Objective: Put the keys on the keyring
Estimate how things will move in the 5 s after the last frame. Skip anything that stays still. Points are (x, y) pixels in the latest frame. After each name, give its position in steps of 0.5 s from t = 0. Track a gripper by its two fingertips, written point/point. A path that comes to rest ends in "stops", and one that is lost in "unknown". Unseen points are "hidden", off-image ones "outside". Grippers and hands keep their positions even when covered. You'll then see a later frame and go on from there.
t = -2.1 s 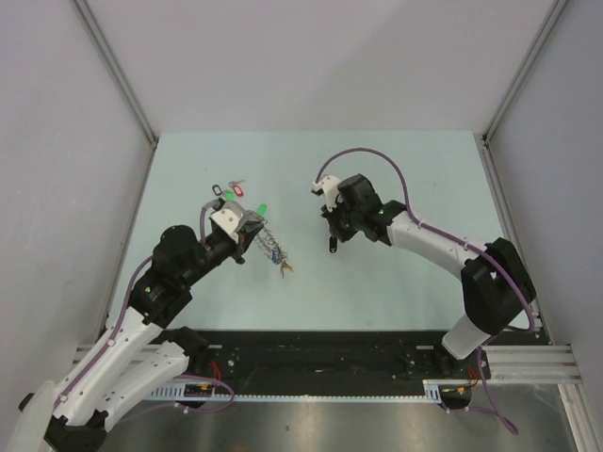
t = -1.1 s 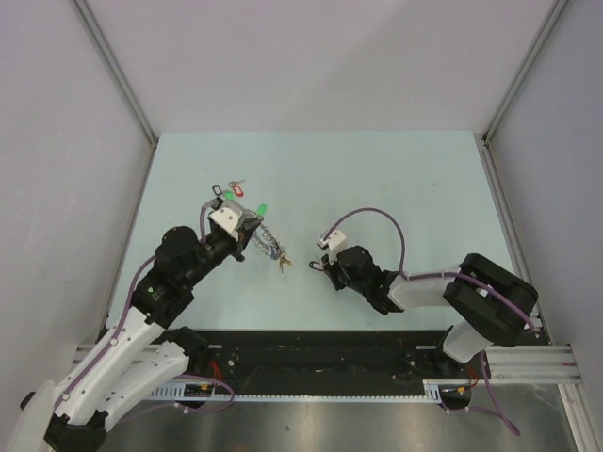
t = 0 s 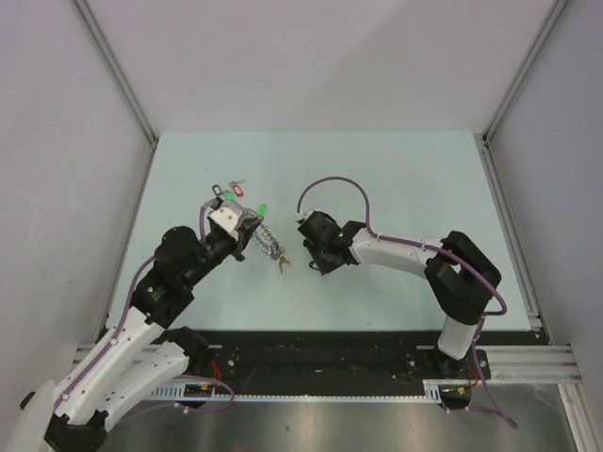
large metal keyring with loops: (265, 235) (265, 235) (265, 235) (265, 235) (265, 236) (273, 239) (300, 240) (316, 238) (311, 247) stops
key with black tag: (319, 266) (319, 266) (319, 266) (319, 266) (319, 266) hidden (338, 229) (339, 226) (328, 240) (325, 239) (323, 239)
robot's left gripper: (259, 219)/(259, 219) (259, 219)/(259, 219) (258, 219)/(258, 219) (258, 219)/(258, 219) (258, 219)/(258, 219) (269, 225)/(269, 225) (298, 223)/(298, 223) (313, 224)/(313, 224) (308, 232)/(308, 232) stops
robot's right gripper: (324, 268)/(330, 264) (324, 263)/(327, 261) (323, 264)/(325, 263) (325, 265)/(326, 264) (326, 264)/(326, 264) (329, 234)/(329, 234) (346, 215)/(346, 215) (339, 217)/(339, 217) (329, 231)/(329, 231) (325, 230)/(325, 230) (322, 230)/(322, 230)

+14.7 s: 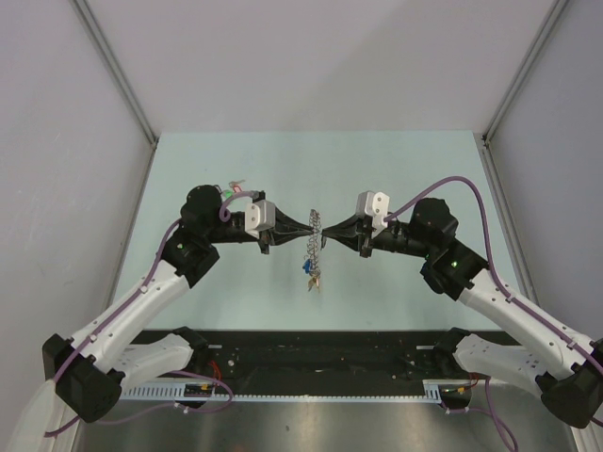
robot's right gripper: (322, 231)/(322, 231) (321, 233)/(321, 233) (319, 230)/(319, 230) (317, 226)/(317, 226) (316, 227)/(316, 227) (314, 230)/(314, 230) (319, 237)/(320, 226) (331, 230)/(333, 219) (327, 229)/(327, 226) stops

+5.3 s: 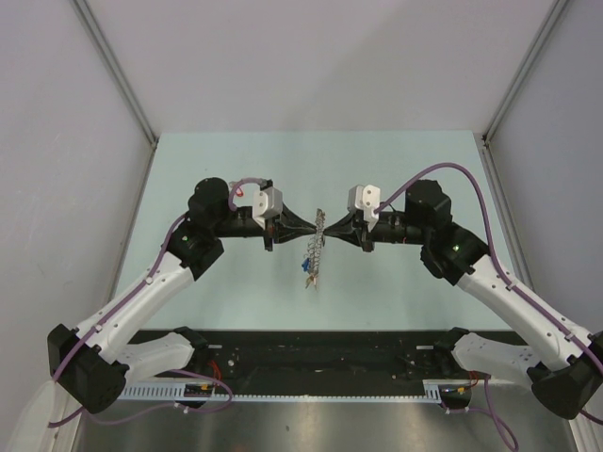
large metal keyring with loops: (316, 243) (317, 243) (316, 241) (315, 238) (315, 238) (314, 240) (324, 249) (329, 259) stops
key with black tag: (323, 237) (323, 237) (322, 236) (322, 235) (322, 234) (323, 236) (333, 238) (338, 250) stops
robot's left gripper: (317, 230)/(317, 230) (316, 227)/(316, 227) (316, 224)/(316, 224) (316, 222)/(316, 222) (316, 221)/(316, 221) (316, 221)/(316, 221) (311, 214)/(313, 223) (317, 226)/(317, 243) (324, 240)/(324, 248) (327, 247)/(326, 250) (327, 247)/(326, 250)
robot's right gripper: (324, 231)/(324, 231) (324, 231)/(324, 231) (325, 233)/(325, 230) (323, 234)/(325, 225) (320, 229)/(322, 223) (321, 225)/(321, 225) (326, 230)/(326, 230) (328, 240)/(328, 240) stops

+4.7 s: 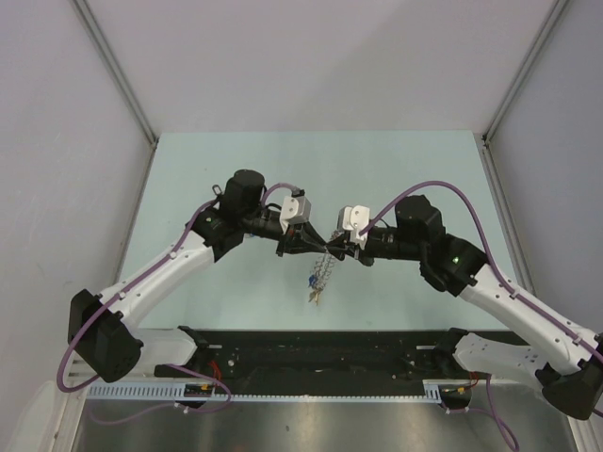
robot's left gripper: (327, 247)/(326, 250) (327, 248)/(327, 248) (332, 236)/(332, 236) (329, 232)/(329, 232) (320, 229)/(321, 230) (308, 220)/(312, 236) (316, 239)/(316, 260) (320, 257)/(320, 262) (322, 252)/(322, 252) (324, 239)/(324, 239) (323, 237)/(323, 237)
robot's right gripper: (327, 245)/(327, 245) (328, 244)/(328, 244) (340, 239)/(340, 239) (332, 243)/(332, 243) (326, 240)/(326, 240) (323, 246)/(323, 246) (324, 252)/(324, 252) (322, 255)/(322, 255) (326, 251)/(326, 251) (333, 246)/(333, 246) (328, 246)/(328, 246)

